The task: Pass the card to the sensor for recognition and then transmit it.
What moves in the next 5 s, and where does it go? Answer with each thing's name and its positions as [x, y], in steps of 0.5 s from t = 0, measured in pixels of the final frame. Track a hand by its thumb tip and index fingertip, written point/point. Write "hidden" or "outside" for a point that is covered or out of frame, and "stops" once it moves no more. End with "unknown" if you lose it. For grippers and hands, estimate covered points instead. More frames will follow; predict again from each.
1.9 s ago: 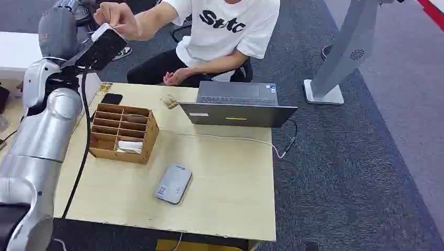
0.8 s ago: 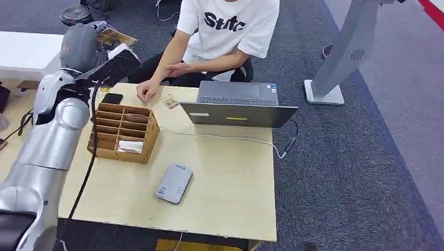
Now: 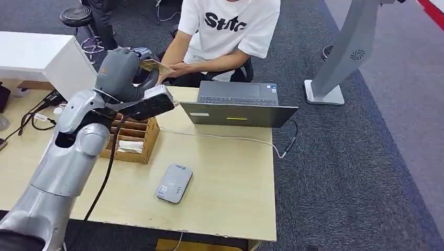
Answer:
gold patterned card: [155, 67] [166, 98] [163, 119] [169, 140] [175, 155] [179, 167] [179, 178] [165, 187] [150, 164] [148, 149] [156, 128]
robot hand: [155, 70]/[151, 56] [165, 102]/[166, 90] [164, 121]/[166, 110] [170, 142]/[172, 133] [174, 156]/[177, 146] [177, 167]/[181, 157] [177, 178]/[182, 166] [162, 185]/[169, 173] [149, 166]/[154, 157] [149, 153]/[153, 143] [156, 132]/[158, 120]
human hand on the left: [148, 98]/[144, 101] [148, 97]/[144, 101] [148, 97]/[144, 101] [148, 97]/[144, 100] [148, 96]/[144, 100] [148, 96]/[144, 100] [148, 96]/[144, 100] [148, 96]/[144, 99] [148, 96]/[144, 99] [144, 94]/[141, 97] [125, 110]/[118, 121]

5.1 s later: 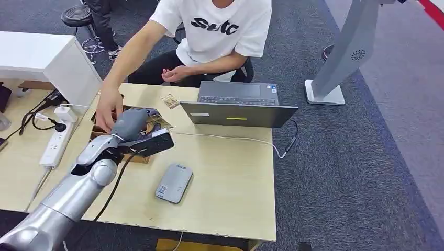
gold patterned card: [158, 123] [147, 101] [112, 67] [102, 63] [148, 77] [165, 91] [169, 101] stops
robot hand: [157, 126]/[159, 114] [146, 105]/[146, 93] [112, 73]/[108, 60] [101, 70]/[98, 57] [106, 78]/[100, 38] [118, 90]/[113, 42] [130, 104]/[129, 55] [138, 127]/[144, 76] [119, 144]/[131, 97] [113, 176]/[124, 132] [117, 178]/[125, 136]
human hand on the left: [119, 116]/[111, 130] [115, 111]/[108, 122] [120, 68]/[114, 71] [108, 62]/[107, 69] [150, 74]/[148, 80] [165, 87]/[161, 92] [169, 96]/[162, 101] [167, 96]/[162, 100] stops

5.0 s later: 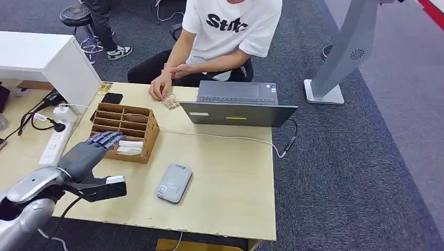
white card: [129, 150] [129, 150] [129, 150] [129, 150] [129, 150] [126, 152] [116, 139] [105, 121] [92, 93] [27, 26] [75, 52]
robot hand: [117, 178]/[125, 136] [123, 173]/[130, 132] [128, 170]/[132, 130] [127, 168]/[129, 129] [119, 155]/[121, 146] [116, 154]/[120, 145] [108, 139]/[110, 130] [97, 121]/[99, 112] [84, 91]/[86, 81] [21, 31]/[19, 16] [30, 35]/[16, 19]
human hand on the left: [165, 95]/[162, 100] [165, 94]/[162, 99] [165, 94]/[162, 99] [165, 94]/[162, 99] [165, 94]/[162, 99] [165, 94]/[162, 99] [164, 93]/[161, 98] [162, 92]/[160, 97] [92, 79]/[95, 94] [58, 35]/[44, 71] [97, 55]/[85, 82]

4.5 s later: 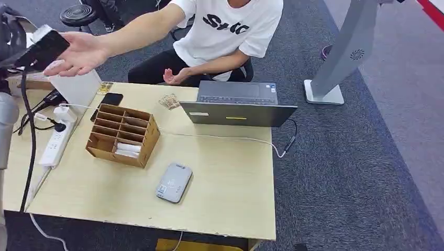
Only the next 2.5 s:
white card: [27, 26] [75, 52] [123, 78] [171, 104] stops
robot hand: [21, 31]/[19, 16] [30, 35]/[16, 19] [39, 38]/[13, 21] [49, 42]/[10, 24] [49, 111]/[6, 120] [50, 152]/[3, 177]
human hand on the left: [58, 35]/[44, 71] [97, 55]/[85, 82] [136, 76]/[126, 93] [174, 96]/[167, 104] stops
human hand on the right: [169, 70]/[164, 75] [173, 71]/[167, 76] [176, 72]/[171, 78] [180, 73]/[175, 79] [207, 29]/[208, 30] [224, 3]/[228, 0]

